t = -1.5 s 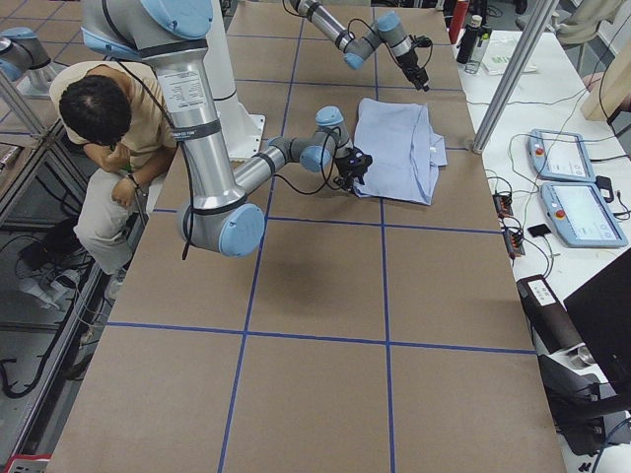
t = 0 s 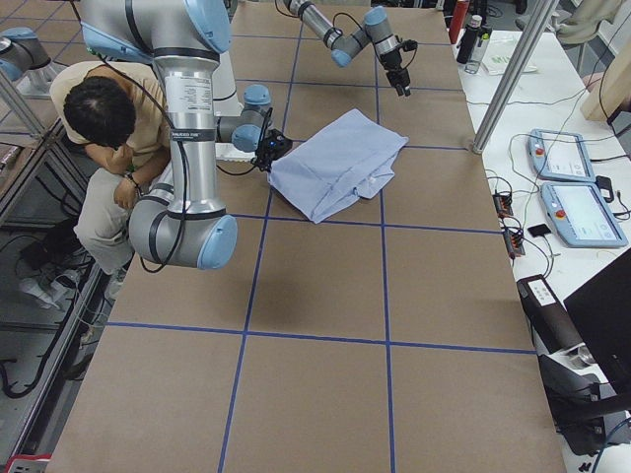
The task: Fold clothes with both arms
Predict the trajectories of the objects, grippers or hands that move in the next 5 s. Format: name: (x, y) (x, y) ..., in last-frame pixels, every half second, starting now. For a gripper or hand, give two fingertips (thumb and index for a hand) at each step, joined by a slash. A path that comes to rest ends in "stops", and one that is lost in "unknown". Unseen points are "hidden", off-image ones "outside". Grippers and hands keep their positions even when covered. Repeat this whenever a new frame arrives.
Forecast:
light blue shirt: (335, 165) (328, 165) (320, 166) (317, 167) (317, 167) (317, 166) (334, 158) (351, 149) (363, 143) stops
hand on the left: (125, 149)/(131, 155) (121, 151)/(122, 154) (117, 154)/(114, 154) (113, 155)/(110, 154) (110, 154)/(111, 155) (106, 154)/(112, 156) (102, 157)/(108, 158) (97, 160)/(104, 160) (95, 163)/(103, 164) (99, 167)/(106, 170) (104, 172)/(110, 177)
hand on the right: (116, 195)/(122, 207) (116, 195)/(122, 207) (116, 195)/(122, 206) (116, 195)/(122, 206) (116, 195)/(122, 207) (115, 195)/(121, 207) (113, 195)/(116, 208) (110, 196)/(110, 208) (106, 192)/(104, 205) (99, 177)/(97, 191) (92, 163)/(89, 177)
robot's left gripper: (402, 96)/(408, 96) (381, 100)/(388, 100) (352, 105)/(360, 106) (337, 115)/(345, 117) (335, 117)/(342, 119) (340, 118)/(341, 118) (371, 111)/(371, 111) (415, 113)/(415, 113) (416, 108)/(422, 110) (400, 98)/(407, 100) (398, 96)/(404, 98)
robot's right gripper: (270, 171)/(270, 171) (241, 163)/(237, 166) (262, 149)/(245, 163) (285, 148)/(267, 162) (288, 148)/(270, 162) (288, 147)/(270, 161) (289, 148)/(270, 162) (290, 147)/(272, 161) (298, 145)/(281, 159) (298, 149)/(284, 163) (305, 151)/(288, 164)

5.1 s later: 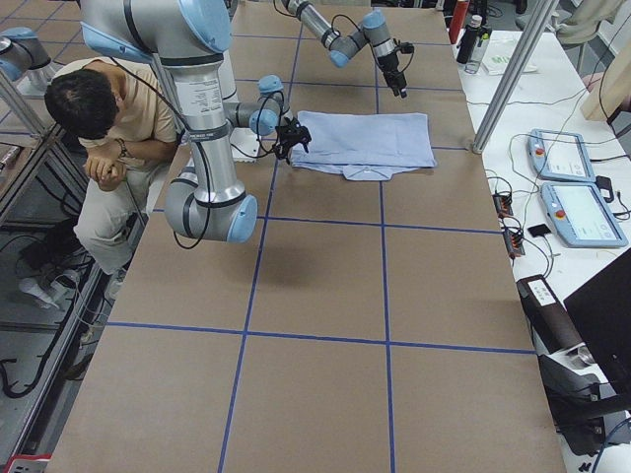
hand on the left: (104, 172)/(110, 178) (106, 176)/(112, 181) (107, 179)/(115, 184) (110, 175)/(118, 180) (114, 170)/(122, 177) (113, 168)/(120, 175) (111, 166)/(118, 173) stops
robot's left gripper: (398, 96)/(404, 98) (398, 95)/(405, 97) (398, 95)/(405, 96) (398, 95)/(405, 96) (398, 95)/(405, 96) (398, 95)/(405, 96) (391, 92)/(398, 92) (346, 98)/(353, 97) (312, 112)/(318, 112) (304, 118)/(306, 118) (299, 119)/(300, 119)
robot's right gripper: (307, 152)/(289, 164) (306, 157)/(290, 164) (305, 158)/(290, 165) (305, 157)/(291, 164) (303, 158)/(291, 164) (297, 160)/(296, 161) (298, 156)/(298, 157) stops

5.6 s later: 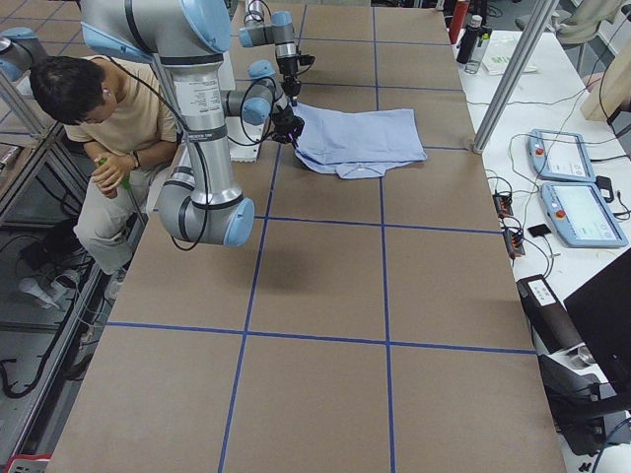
light blue shirt: (357, 141) (362, 140) (366, 139) (371, 138) (376, 136) (381, 135) (384, 136) (387, 137) stops
hand on the left: (110, 161)/(118, 169) (109, 159)/(117, 167) (107, 158)/(115, 166) (107, 158)/(115, 166) (108, 160)/(116, 168) (106, 158)/(114, 166) (97, 151)/(105, 156) (88, 143)/(96, 147) stops
robot's left gripper: (292, 104)/(293, 104) (304, 92)/(304, 92) (339, 85)/(339, 84) (364, 81)/(364, 81) (383, 81)/(384, 81) (396, 88)/(396, 88) (403, 93)/(403, 93) (410, 99)/(412, 98) (416, 92)/(426, 91) (412, 81)/(421, 79) (410, 77)/(411, 77)
robot's right gripper: (296, 145)/(295, 146) (304, 131)/(303, 132) (339, 121)/(338, 121) (372, 116)/(371, 117) (399, 116)/(398, 116) (409, 123)/(409, 123) (414, 131)/(413, 132) (418, 138)/(414, 141) (434, 127)/(418, 139) (438, 125)/(420, 140) (426, 124)/(410, 140)

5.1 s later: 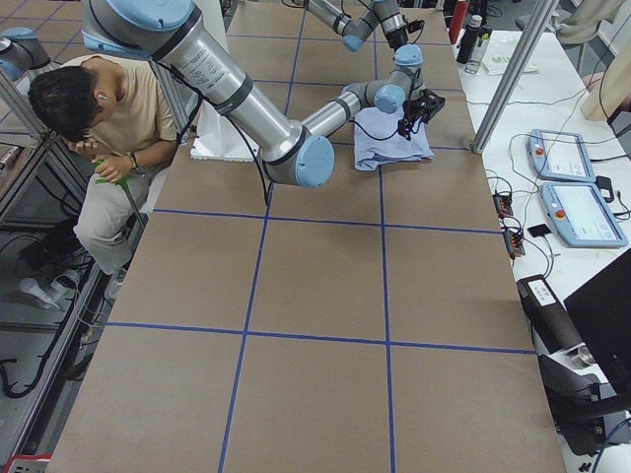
robot's left gripper: (410, 79)/(410, 79) (407, 102)/(407, 102) (410, 117)/(410, 117) (415, 121)/(415, 121) (427, 113)/(427, 113) (428, 110)/(428, 110) (405, 89)/(406, 89) (388, 48)/(387, 49) (379, 12)/(371, 17) outside/(366, 1) outside
robot's right gripper: (424, 124)/(408, 140) (424, 135)/(408, 152) (426, 142)/(409, 159) (424, 150)/(407, 167) (422, 151)/(406, 168) (422, 151)/(406, 168) (426, 155)/(410, 175) (425, 181)/(412, 204) (390, 215)/(385, 242) (363, 248)/(363, 278) (356, 255)/(356, 286)

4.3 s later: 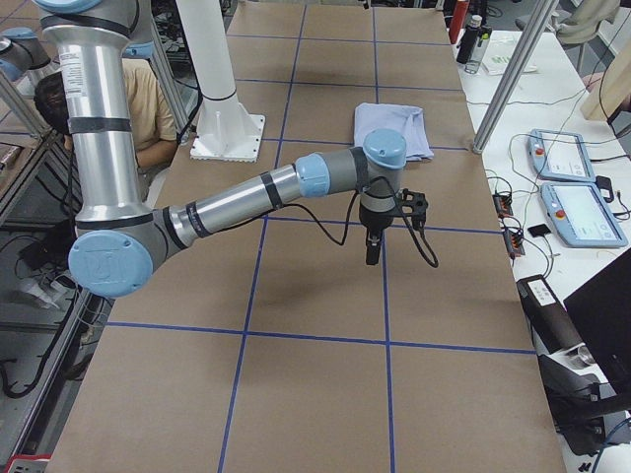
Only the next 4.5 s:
robot's left gripper: (375, 2)/(367, 10) outside outside stops
robot's right gripper: (372, 236)/(371, 264) (358, 253)/(358, 284) (352, 258)/(351, 289) (339, 265)/(335, 297) (321, 277)/(316, 310) (322, 273)/(317, 306) (321, 275)/(316, 308) (325, 278)/(320, 311) (334, 287)/(330, 320) (334, 297)/(331, 331)

